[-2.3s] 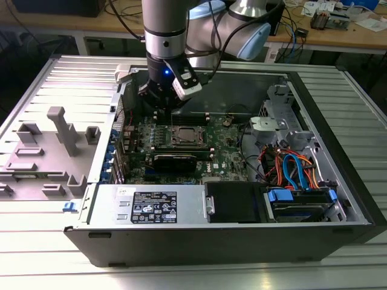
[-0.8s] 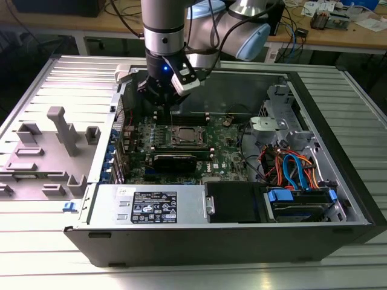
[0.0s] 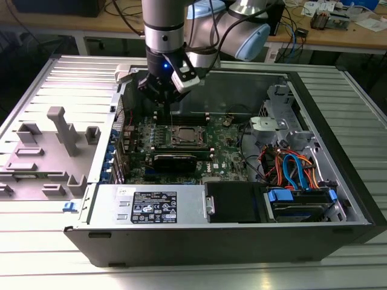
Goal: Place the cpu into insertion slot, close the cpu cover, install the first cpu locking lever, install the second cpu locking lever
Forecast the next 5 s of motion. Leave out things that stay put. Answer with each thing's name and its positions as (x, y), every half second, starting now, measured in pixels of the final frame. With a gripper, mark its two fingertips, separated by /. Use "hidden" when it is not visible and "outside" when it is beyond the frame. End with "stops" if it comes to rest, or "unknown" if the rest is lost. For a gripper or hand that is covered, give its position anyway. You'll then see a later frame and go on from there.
metal cpu locking lever: (172, 120) (172, 120) (174, 120) (182, 120) stops

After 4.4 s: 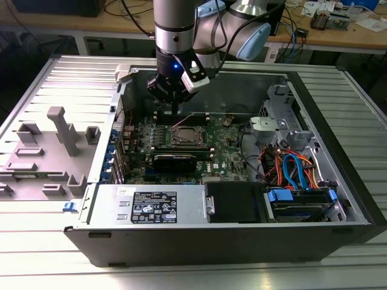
gripper: (175, 113)/(175, 113) (175, 113)/(175, 113) (175, 113)/(175, 113) (178, 114)/(178, 114) (181, 115)/(180, 115) (183, 116)/(182, 116) (183, 117)/(183, 117) (184, 117)/(184, 117) (185, 118)/(184, 118) (186, 119)/(186, 119) (188, 119)/(188, 119)

